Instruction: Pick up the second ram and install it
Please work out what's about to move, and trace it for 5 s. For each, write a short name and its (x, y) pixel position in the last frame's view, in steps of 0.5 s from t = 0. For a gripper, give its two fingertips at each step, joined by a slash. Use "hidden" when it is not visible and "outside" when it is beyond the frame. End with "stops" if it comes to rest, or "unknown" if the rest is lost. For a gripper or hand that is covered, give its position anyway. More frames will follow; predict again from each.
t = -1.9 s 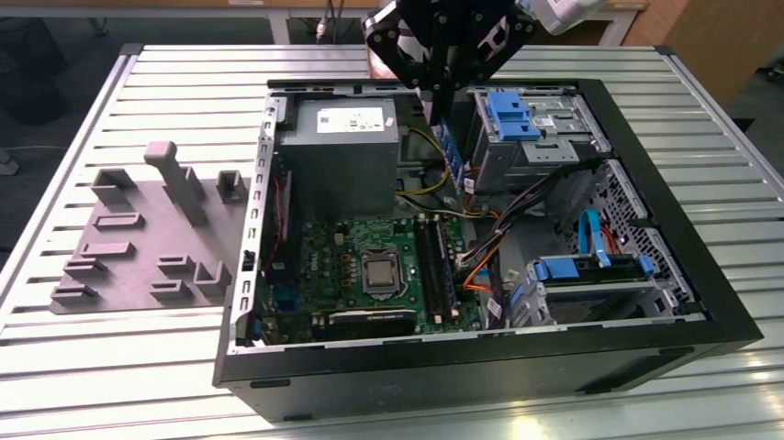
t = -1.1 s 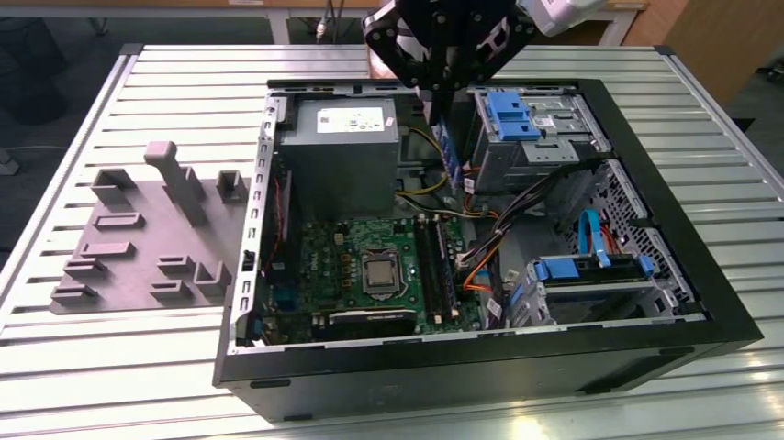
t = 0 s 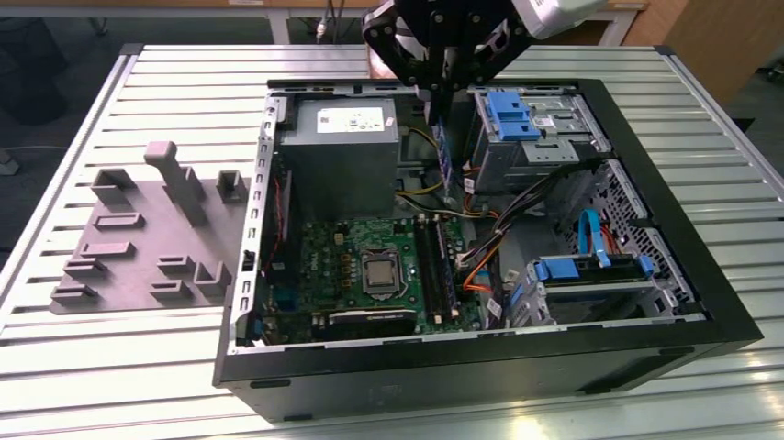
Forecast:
blue RAM stick: (439, 134) (439, 134) (439, 134) (439, 134) (439, 134) (438, 135) (437, 136) (437, 139) (437, 142) (436, 145) (435, 150)
gripper: (437, 129)/(432, 129) (437, 129)/(432, 129) (437, 129)/(432, 129) (437, 129)/(432, 129) (437, 129)/(432, 129) (437, 129)/(432, 129) (436, 130)/(432, 129) (436, 131)/(432, 131) (436, 134)/(432, 134) (436, 140)/(432, 140) (435, 147)/(431, 147)

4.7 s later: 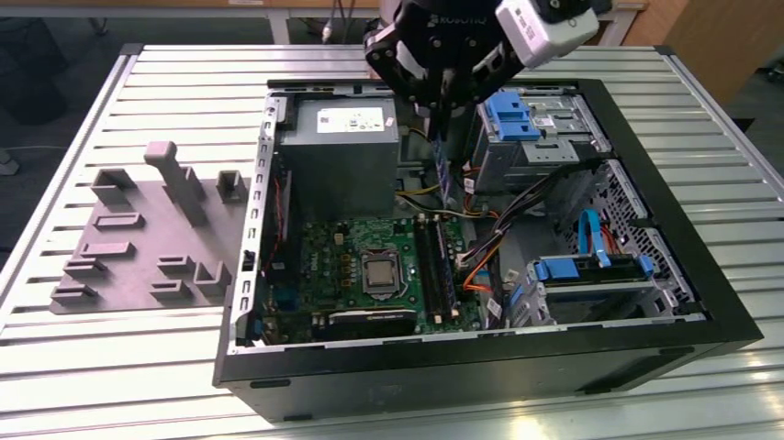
blue RAM stick: (436, 147) (435, 152) (435, 152) (435, 152) (435, 155) (434, 159) (433, 164) (433, 169) stops
gripper: (436, 143)/(432, 143) (435, 148)/(431, 149) (435, 149)/(431, 149) (435, 149)/(431, 149) (435, 151)/(431, 151) (433, 156)/(429, 157) (432, 163)/(427, 163) (431, 167)/(426, 167) stops

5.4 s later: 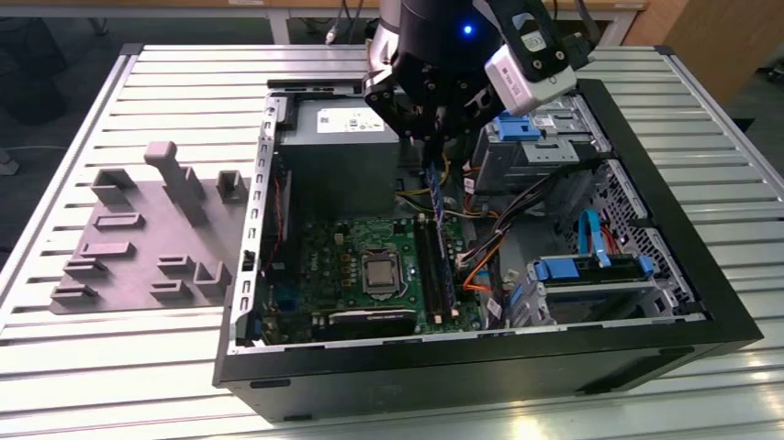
blue RAM stick: (431, 174) (431, 176) (431, 178) (431, 180) (431, 182) (431, 182) (431, 182) (431, 186) (430, 192) (429, 198) (429, 205)
gripper: (430, 170)/(426, 170) (430, 170)/(426, 171) (430, 173)/(426, 173) (429, 176)/(425, 176) (429, 177)/(425, 177) (429, 177)/(425, 177) (429, 177)/(425, 177) (430, 180)/(426, 180) (429, 186)/(425, 186) (428, 191)/(425, 192) (428, 197)/(424, 197)

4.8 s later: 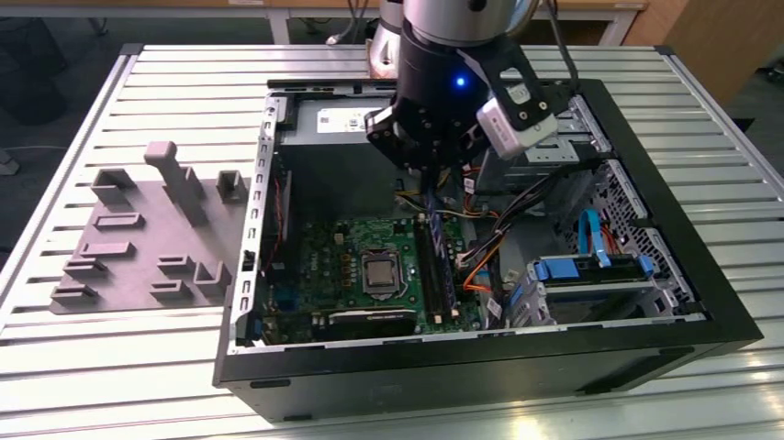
blue RAM stick: (429, 203) (429, 209) (428, 216) (427, 220) (427, 222) (426, 224) (425, 226) (425, 229) (425, 235) (426, 240) (426, 245)
gripper: (428, 195)/(424, 195) (427, 201)/(424, 201) (427, 208)/(423, 208) (426, 213)/(423, 213) (426, 214)/(423, 214) (426, 214)/(422, 214) (426, 215)/(423, 216) (426, 220)/(422, 220) (426, 225)/(422, 226) (426, 234)/(422, 234) (427, 238)/(423, 238)

